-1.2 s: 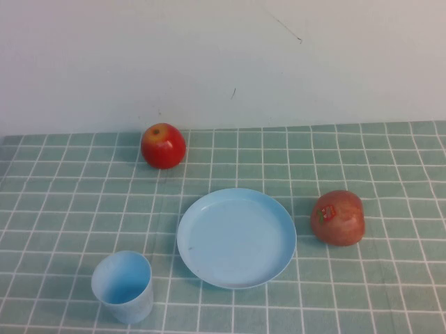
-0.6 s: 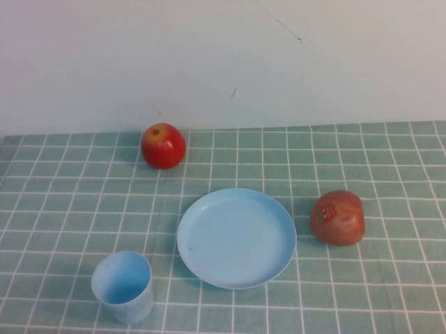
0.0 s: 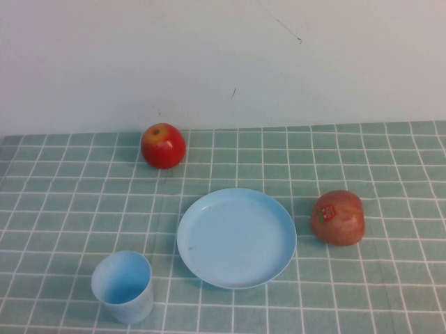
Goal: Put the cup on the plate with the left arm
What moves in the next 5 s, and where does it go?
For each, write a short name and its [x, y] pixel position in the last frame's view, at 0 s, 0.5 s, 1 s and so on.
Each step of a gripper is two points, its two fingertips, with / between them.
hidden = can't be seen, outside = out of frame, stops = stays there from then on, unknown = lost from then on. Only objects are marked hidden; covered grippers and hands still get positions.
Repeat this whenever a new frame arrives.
light blue cup: [123, 287] [123, 287] [123, 287] [123, 287] [123, 287] [123, 287] [123, 287] [129, 278] [162, 234] [207, 199] [218, 217]
robot's left gripper: outside outside outside outside [12, 221]/[12, 221] [61, 250]/[76, 248] [71, 260]/[103, 258] [90, 281]/[115, 284] [134, 220]/[135, 220] [199, 195]/[200, 195] [198, 200]/[215, 204]

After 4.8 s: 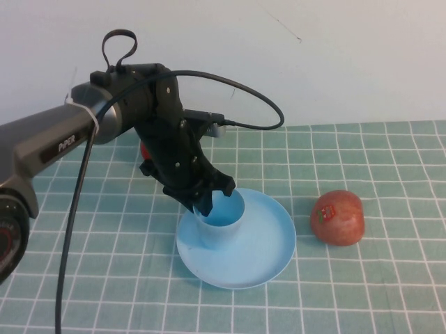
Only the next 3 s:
robot's left gripper: [200, 209]/[208, 211] [200, 152]/[207, 155] [175, 122]/[175, 122] [97, 238]/[97, 239] [45, 315]/[46, 316] outside outside

